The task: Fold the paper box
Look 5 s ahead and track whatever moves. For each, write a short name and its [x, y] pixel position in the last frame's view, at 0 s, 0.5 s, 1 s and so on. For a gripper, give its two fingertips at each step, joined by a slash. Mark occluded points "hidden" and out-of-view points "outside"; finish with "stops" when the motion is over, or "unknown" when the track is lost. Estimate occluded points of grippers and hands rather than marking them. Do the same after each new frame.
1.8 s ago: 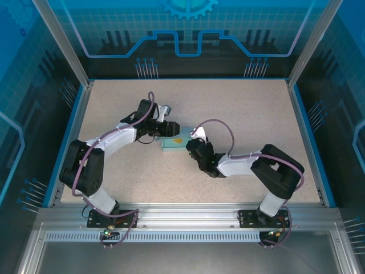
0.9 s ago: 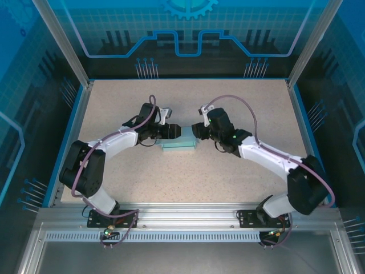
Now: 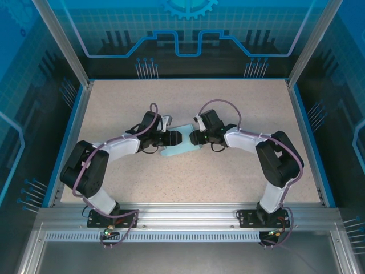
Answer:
light blue paper box: [180, 140] [181, 140] [182, 140] [182, 140] [181, 140] [182, 141] [189, 147] [191, 149] [191, 148] [191, 146] [191, 144]
robot's left gripper: [172, 140]/[181, 139] [174, 140]/[183, 139] [168, 129]/[181, 129] [154, 119]/[173, 120] [157, 123]/[174, 122] [169, 128]/[182, 128] [176, 145]/[185, 145] [177, 142]/[184, 142] [177, 141]/[181, 141] stops
robot's right gripper: [193, 138]/[201, 135] [194, 137]/[202, 135] [195, 131]/[206, 127] [200, 130]/[219, 121] [209, 130]/[229, 125] [202, 137]/[220, 131] [207, 141]/[225, 137] [206, 149]/[219, 149] [201, 150]/[208, 152] [199, 146]/[201, 147] [199, 140]/[201, 141]

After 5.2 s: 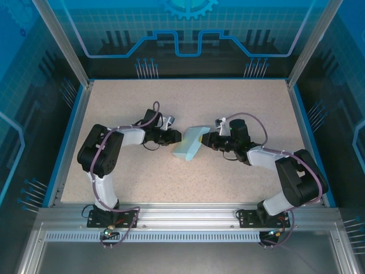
light blue paper box: [190, 143] [193, 142] [193, 141] [193, 140] [192, 139] [192, 139] [193, 139] [191, 130] [189, 123] [188, 131] [188, 130]
robot's left gripper: [179, 141]/[183, 140] [182, 143]/[188, 142] [173, 138]/[182, 137] [165, 144]/[177, 148] [178, 141]/[191, 152] [182, 143]/[193, 152] [185, 143]/[191, 149] [180, 137]/[186, 143] [178, 125]/[183, 131] [177, 132]/[181, 138] [176, 131]/[180, 138]
robot's right gripper: [199, 139]/[201, 140] [198, 136]/[200, 137] [197, 135]/[199, 136] [194, 134]/[196, 135] [194, 134]/[195, 134] [194, 133]/[195, 134] [193, 133]/[196, 134] [202, 120]/[210, 119] [206, 109]/[214, 102] [206, 121]/[210, 111] [204, 118]/[206, 110]

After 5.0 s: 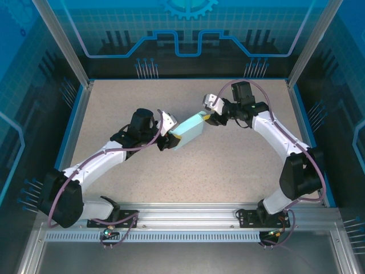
light blue paper box: [188, 130] [188, 130] [189, 129] [189, 128] [188, 129] [193, 135] [198, 142] [201, 146] stops
robot's left gripper: [176, 131]/[180, 138] [176, 131]/[180, 138] [176, 131]/[181, 137] [177, 129]/[181, 136] [176, 131]/[181, 137] [182, 134]/[186, 141] [187, 146]/[191, 152] stops
robot's right gripper: [204, 118]/[206, 110] [202, 115]/[203, 113] [202, 113]/[202, 112] [202, 112]/[202, 112] [201, 114]/[202, 113] [206, 118]/[207, 118] [212, 131]/[213, 131] [214, 132]/[215, 132] stops

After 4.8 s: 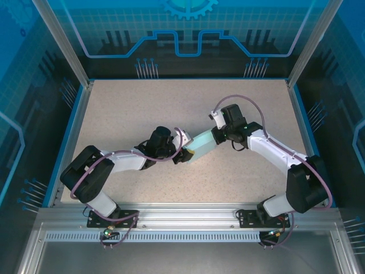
light blue paper box: [201, 146] [201, 146] [200, 145] [199, 143] [199, 143] [199, 143] [199, 143] [199, 143] [198, 143] [195, 144] [193, 145]
robot's left gripper: [189, 146]/[193, 152] [189, 146]/[193, 152] [188, 145]/[192, 151] [187, 144]/[192, 150] [187, 144]/[192, 150] [187, 144]/[191, 150] [187, 144]/[191, 150] [187, 144]/[191, 150] [185, 144]/[191, 152] [179, 140]/[189, 150] [167, 140]/[177, 145]

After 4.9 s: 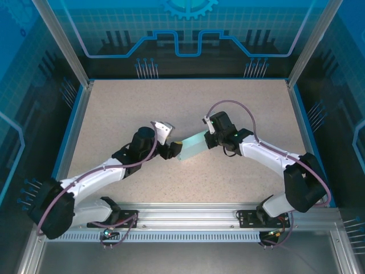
robot's left gripper: [170, 136]/[181, 143] [168, 144]/[174, 147] [172, 141]/[176, 144] [173, 142]/[175, 144] [173, 142]/[174, 142] [176, 139]/[177, 140] [176, 139]/[177, 139] [176, 139]/[177, 139] [177, 138]/[177, 138] [177, 137]/[177, 137] [178, 135]/[178, 135]

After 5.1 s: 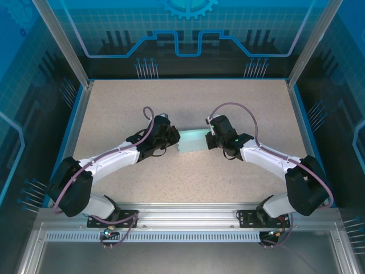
light blue paper box: [194, 140] [193, 140] [192, 141] [190, 141] [188, 144] stops
robot's left gripper: [178, 135]/[178, 135] [177, 135]/[178, 135] [173, 136]/[174, 136] [171, 138]/[172, 138] [167, 142]/[174, 142] [163, 139]/[175, 138] [164, 140]/[174, 138] [166, 142]/[175, 140] stops
robot's right gripper: [210, 135]/[211, 135] [210, 135]/[210, 135] [207, 136]/[208, 136] [206, 136]/[206, 136] [204, 137]/[204, 137] [203, 138]/[203, 137] [203, 138]/[203, 137] [203, 137]/[203, 137] [203, 138]/[205, 137] [204, 140]/[209, 137] [201, 132]/[210, 128]

